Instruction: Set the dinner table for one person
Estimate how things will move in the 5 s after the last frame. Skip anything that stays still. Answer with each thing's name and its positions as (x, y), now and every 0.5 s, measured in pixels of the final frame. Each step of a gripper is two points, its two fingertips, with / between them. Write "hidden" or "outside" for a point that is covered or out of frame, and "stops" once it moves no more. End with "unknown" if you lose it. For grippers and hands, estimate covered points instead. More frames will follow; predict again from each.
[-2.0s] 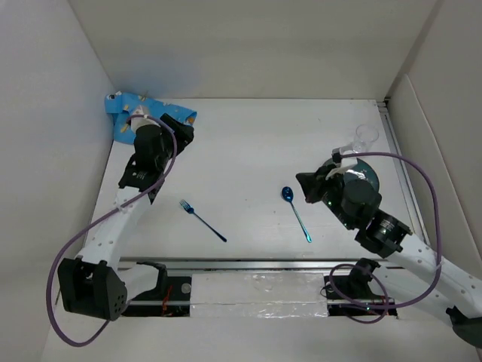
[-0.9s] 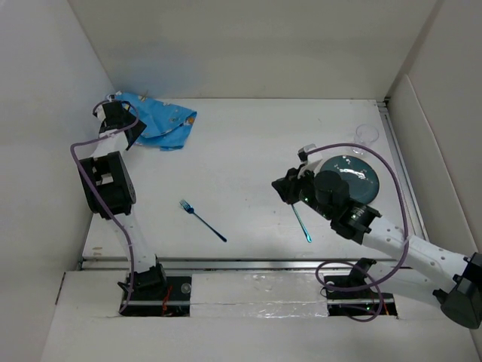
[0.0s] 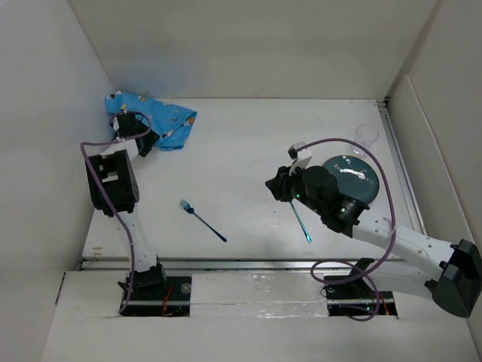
blue patterned cloth placemat: (151, 121) (151, 121) (163, 123) (220, 138) (245, 154) (245, 154) (245, 154) (245, 154) (239, 155) (225, 157) (209, 161)
robot's left gripper: (150, 147)/(157, 137) (151, 146)/(156, 139) (160, 133)/(161, 131) (279, 91)/(283, 93) (236, 131)/(253, 131) (197, 163)/(201, 161) (201, 173)/(208, 170) (204, 171)/(206, 171) (191, 149)/(193, 148) (159, 112)/(161, 110) (168, 127)/(170, 126)
robot's right gripper: (265, 182)/(270, 180) (265, 186)/(269, 184) (263, 187)/(265, 186) (270, 174)/(273, 173) (279, 176)/(279, 176) (277, 177)/(278, 177) (276, 177)/(277, 177) (277, 175)/(279, 174) (276, 178)/(280, 177) (281, 175)/(288, 175) (251, 185)/(259, 182)

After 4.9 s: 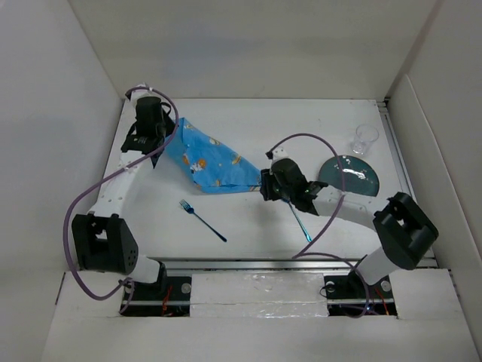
blue patterned cloth placemat: (209, 161) (209, 164) (207, 167) (214, 152) (227, 146) (223, 149) (223, 150) (224, 150) (225, 152) (220, 151) (172, 145)
robot's left gripper: (168, 121)/(170, 120) (154, 137)/(157, 136) (161, 140)/(163, 138) (149, 131)/(151, 129) (143, 129)/(145, 127) (150, 133)/(152, 132) (154, 132)/(156, 130) (156, 130)/(158, 129) (156, 130)/(158, 128) (157, 122)/(158, 120) (121, 77)/(123, 75)
robot's right gripper: (261, 189)/(267, 188) (230, 186)/(241, 181) (233, 177)/(235, 177) (254, 143)/(254, 143) (274, 120)/(278, 123) (289, 153)/(289, 153) (282, 174)/(289, 175) (282, 169)/(288, 171) (285, 172)/(285, 172) (296, 142)/(296, 142) (332, 103)/(332, 103)

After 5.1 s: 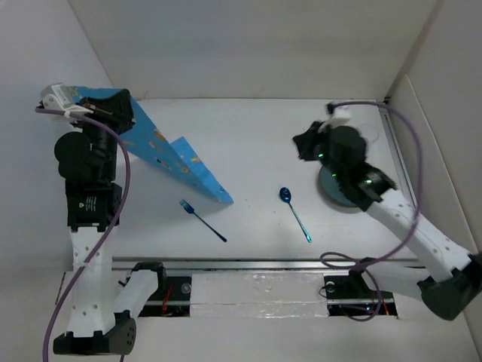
blue patterned cloth placemat: (154, 143) (175, 147) (213, 107) (213, 148) (208, 155) (210, 155) (211, 156) (218, 150) (240, 142) (250, 143) (233, 128)
robot's left gripper: (125, 89)/(127, 88) (169, 54)/(171, 53) (165, 17)/(167, 16) (148, 120)/(150, 118) (141, 130)/(143, 128) (149, 132)/(150, 130) (149, 132)/(150, 130) (148, 129)/(149, 128) (113, 94)/(114, 92) (117, 113)/(119, 111) (115, 96)/(117, 94)
robot's right gripper: (291, 137)/(291, 137) (260, 162)/(260, 162) (280, 133)/(280, 133) (270, 170)/(279, 170) (257, 180)/(266, 179) (262, 178)/(271, 176) (264, 175)/(264, 175) (272, 170)/(272, 170) (352, 91)/(352, 91) (354, 102)/(354, 102) (354, 85)/(354, 85)

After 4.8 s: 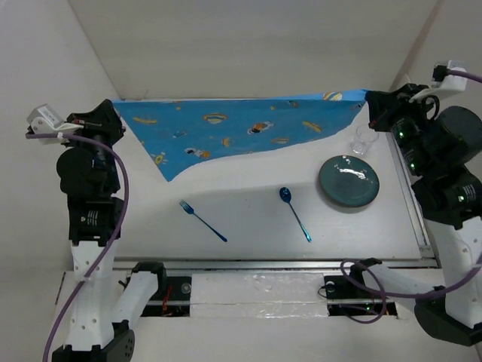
blue patterned cloth placemat: (230, 127) (241, 132) (234, 84) (245, 130) (246, 136) (246, 140) stops
dark teal plate: (349, 181) (349, 181) (349, 181) (349, 181) (349, 181) (349, 181) (349, 181) (349, 181) (349, 181) (370, 179) (346, 142)
robot's left gripper: (106, 100)/(108, 98) (139, 79)/(141, 77) (142, 77)/(144, 76) (169, 150)/(170, 149) (172, 162)/(174, 161) (165, 165)/(173, 156) (174, 138)/(175, 137) (187, 149)/(194, 150) (196, 159)/(202, 161) (195, 160)/(201, 161) (186, 158)/(196, 156)
robot's right gripper: (369, 89)/(369, 89) (333, 66)/(333, 66) (333, 72)/(333, 72) (320, 145)/(320, 145) (320, 162)/(320, 162) (318, 162)/(322, 164) (336, 156)/(347, 161) (365, 185)/(377, 201) (364, 192)/(367, 198) (380, 192)/(380, 192) (359, 146)/(359, 146)

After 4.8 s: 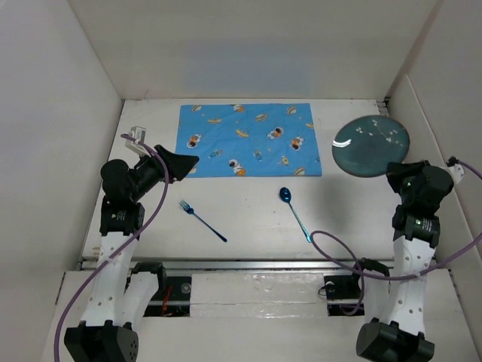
dark teal plate: (371, 146) (297, 135) (249, 128) (244, 132) (242, 138) stops
clear drinking glass: hidden hidden (364, 140) (364, 140) (364, 140) (364, 140) (364, 140) (363, 138) (341, 120) (307, 98) (304, 105)
robot's left gripper: (188, 157)/(198, 157) (195, 162)/(207, 162) (183, 165)/(197, 166) (185, 166)/(199, 168) (183, 166)/(198, 168) (187, 167)/(189, 168) (184, 168)/(196, 170) (187, 169)/(199, 172) stops
robot's right gripper: (390, 162)/(390, 162) (282, 133)/(282, 133) (269, 125)/(269, 125) (264, 136)/(264, 136) (264, 136)/(272, 142) (319, 125)/(319, 125) (351, 129)/(363, 136) (358, 125)/(358, 125) (336, 96)/(336, 96) (304, 96)/(304, 96) (298, 96)/(303, 97)

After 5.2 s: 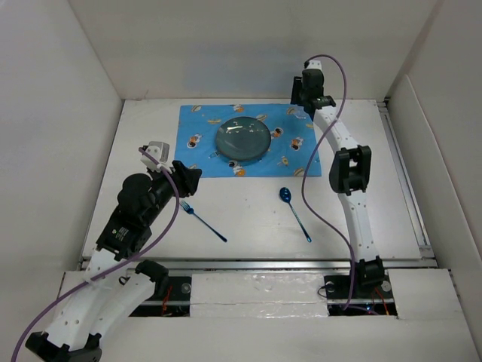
blue metallic spoon: (294, 212) (294, 212) (294, 212) (293, 212) (287, 213) (279, 151) (279, 132) (285, 132) stops
robot's left gripper: (188, 168)/(200, 169) (191, 168)/(194, 169) (189, 169)/(195, 170) (189, 169)/(196, 170) (189, 169)/(196, 170) (188, 169)/(196, 170) (188, 169)/(196, 170) (190, 169)/(197, 170) (191, 169)/(198, 170) (184, 168)/(187, 168) (164, 167)/(178, 167)
robot's right gripper: (295, 97)/(305, 97) (306, 111)/(306, 111) (294, 203)/(302, 202) (291, 214)/(295, 213) (288, 213)/(288, 213) (280, 154)/(280, 154) (280, 133)/(280, 133) (286, 137)/(286, 137) (289, 130)/(293, 131) (215, 205)/(219, 202) (200, 221)/(207, 216)

